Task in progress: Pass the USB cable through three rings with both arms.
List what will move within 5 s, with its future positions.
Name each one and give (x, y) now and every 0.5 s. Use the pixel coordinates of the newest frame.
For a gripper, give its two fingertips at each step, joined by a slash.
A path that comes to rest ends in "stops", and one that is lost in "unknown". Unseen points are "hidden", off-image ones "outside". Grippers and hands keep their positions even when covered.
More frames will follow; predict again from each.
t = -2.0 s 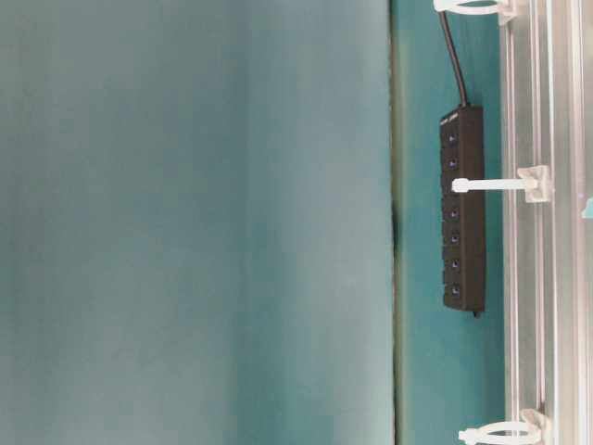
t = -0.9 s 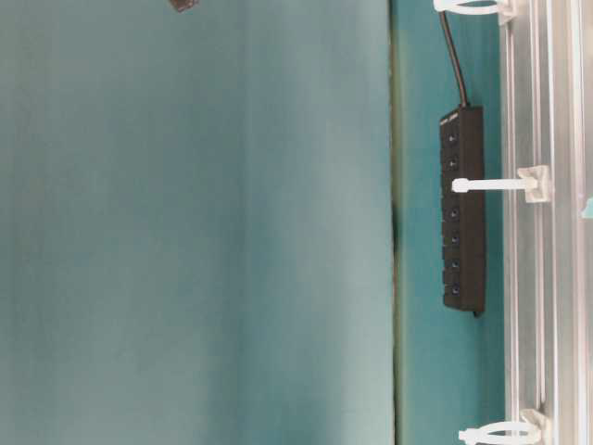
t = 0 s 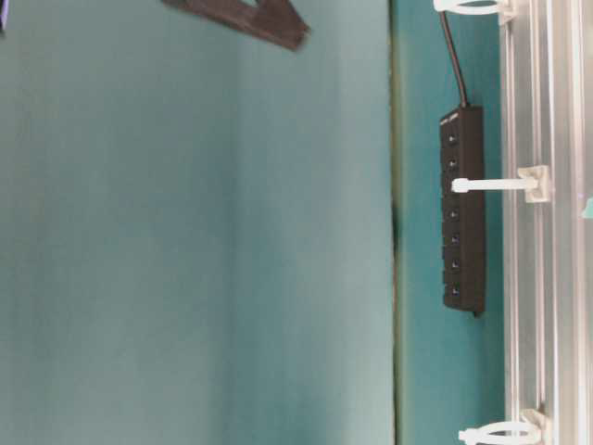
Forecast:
right gripper: (309, 33)/(299, 48) (389, 81)/(375, 102) (446, 70)/(397, 106) (571, 43)/(497, 86) (591, 61)/(563, 95) (591, 51)/(591, 79) (591, 61)/(591, 87) (591, 92)/(591, 112) (591, 90)/(591, 112) (591, 81)/(591, 107) (591, 76)/(591, 102)

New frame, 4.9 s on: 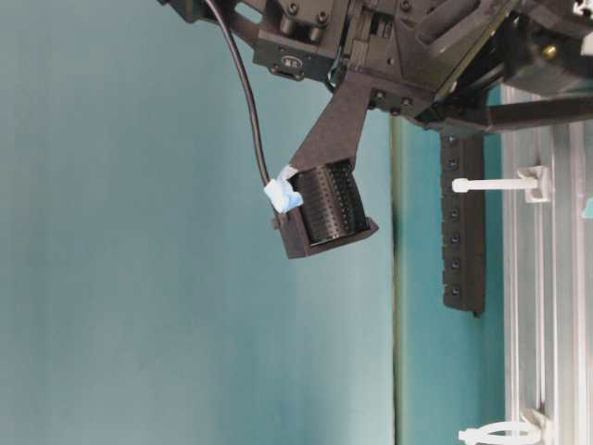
black USB cable: hidden hidden hidden (562, 109) (465, 69) (386, 25) hidden hidden hidden hidden hidden
right gripper: (591, 74)/(591, 104) (591, 80)/(591, 97) (589, 80)/(588, 90) (578, 71)/(574, 83) (482, 15)/(476, 22) (397, 0)/(391, 1) outside outside outside outside outside

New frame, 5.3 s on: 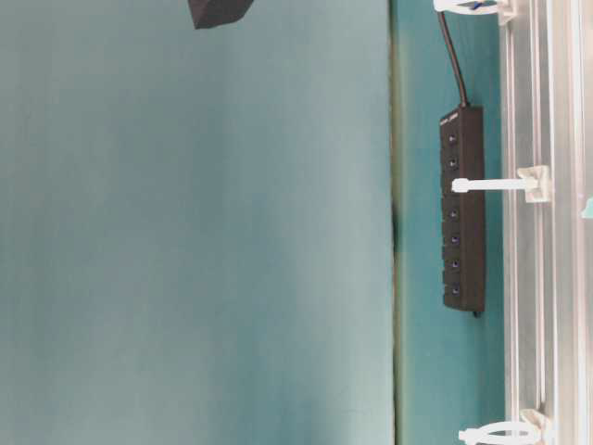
black USB cable: (476, 5) (473, 19) (473, 24) (471, 28) (471, 31) (472, 32) (473, 32) (473, 32) (473, 32) (476, 32) (479, 32)
left gripper: outside outside outside (283, 238)/(272, 233) (377, 103)/(365, 98) (444, 56)/(426, 57) (489, 18)/(464, 25) (501, 13)/(479, 18) (495, 18)/(482, 18) (495, 23)/(486, 20) (498, 27)/(488, 23)

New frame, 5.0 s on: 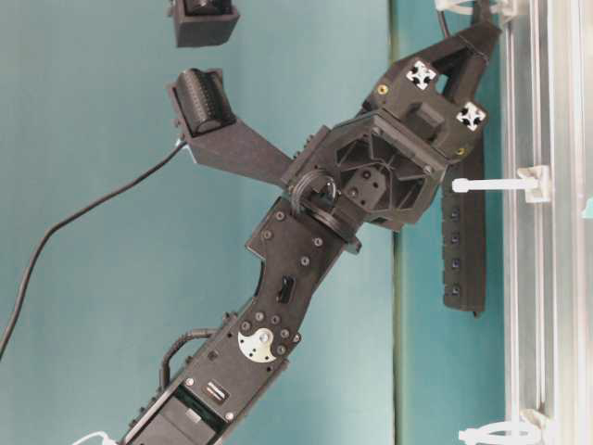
black USB cable: (479, 32) (466, 41) (442, 58) (422, 67) (421, 67) (423, 68) (439, 71) (463, 76) (506, 86) (503, 105) (499, 117)
right gripper: outside outside (472, 1)/(417, 1) (459, 36)/(407, 60) (455, 70)/(417, 85) (445, 75)/(432, 85) (464, 73)/(453, 82) (491, 70)/(483, 79) (535, 82)/(527, 92) (531, 125)/(522, 135) (526, 152)/(517, 162)
left gripper: (498, 27)/(488, 23) (480, 48)/(471, 44) (446, 85)/(437, 80) (414, 98)/(405, 93) (415, 98)/(405, 93) (408, 107)/(398, 101) (386, 150)/(376, 143) (364, 211)/(353, 204) (347, 308)/(333, 298) (351, 311)/(337, 301) (376, 299)/(354, 293)

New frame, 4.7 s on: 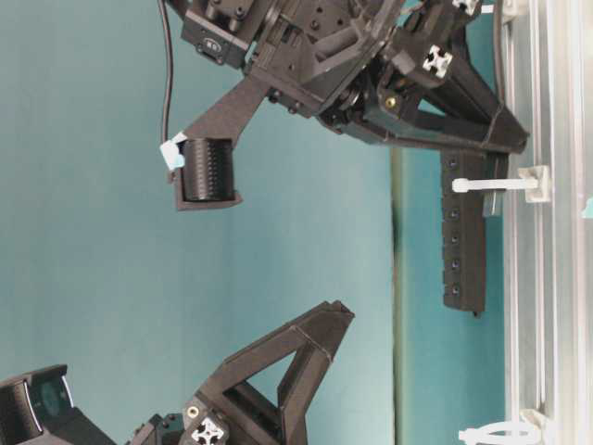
black USB cable: (500, 111) (498, 121) (500, 120) (508, 116) (507, 116) (507, 116) (509, 116) (496, 129) (494, 148) (489, 154) (485, 158)
right gripper: (527, 140)/(519, 149) (525, 159)/(516, 170) (527, 158)/(518, 168) (536, 151)/(527, 161) (535, 158)/(525, 169) (535, 159)/(525, 169) (536, 156)/(526, 167) (540, 143)/(501, 154) (526, 143)/(470, 154) (504, 183)/(451, 189) (491, 220)/(442, 220)
left gripper: (352, 312)/(338, 302) (391, 291)/(364, 287) (482, 264)/(438, 263) (522, 219)/(477, 224) (531, 201)/(500, 206) (522, 204)/(511, 197) (520, 201)/(510, 195) (513, 221)/(502, 214) (506, 270)/(496, 264) (478, 282)/(467, 276) (456, 292)/(445, 286)

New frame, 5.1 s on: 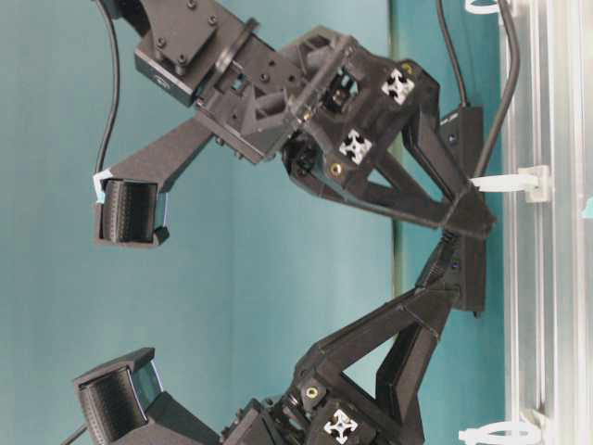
black USB cable: (485, 158) (485, 158) (486, 158) (493, 175) (493, 194) (507, 204) (519, 211) (521, 216) (521, 221) (524, 221) (527, 221)
right gripper: (495, 225)/(448, 224) (485, 238)/(471, 241) (484, 237)/(475, 243) (489, 266)/(481, 274) (490, 293)/(483, 302) (506, 314)/(499, 324) (529, 329)/(524, 339) (542, 335)/(536, 345) (543, 352)/(537, 362) (537, 389)/(531, 400) (534, 411)/(525, 422)
left gripper: (456, 292)/(445, 286) (456, 292)/(445, 286) (455, 295)/(441, 286) (437, 334)/(410, 327) (388, 410)/(369, 388) outside outside outside outside outside outside

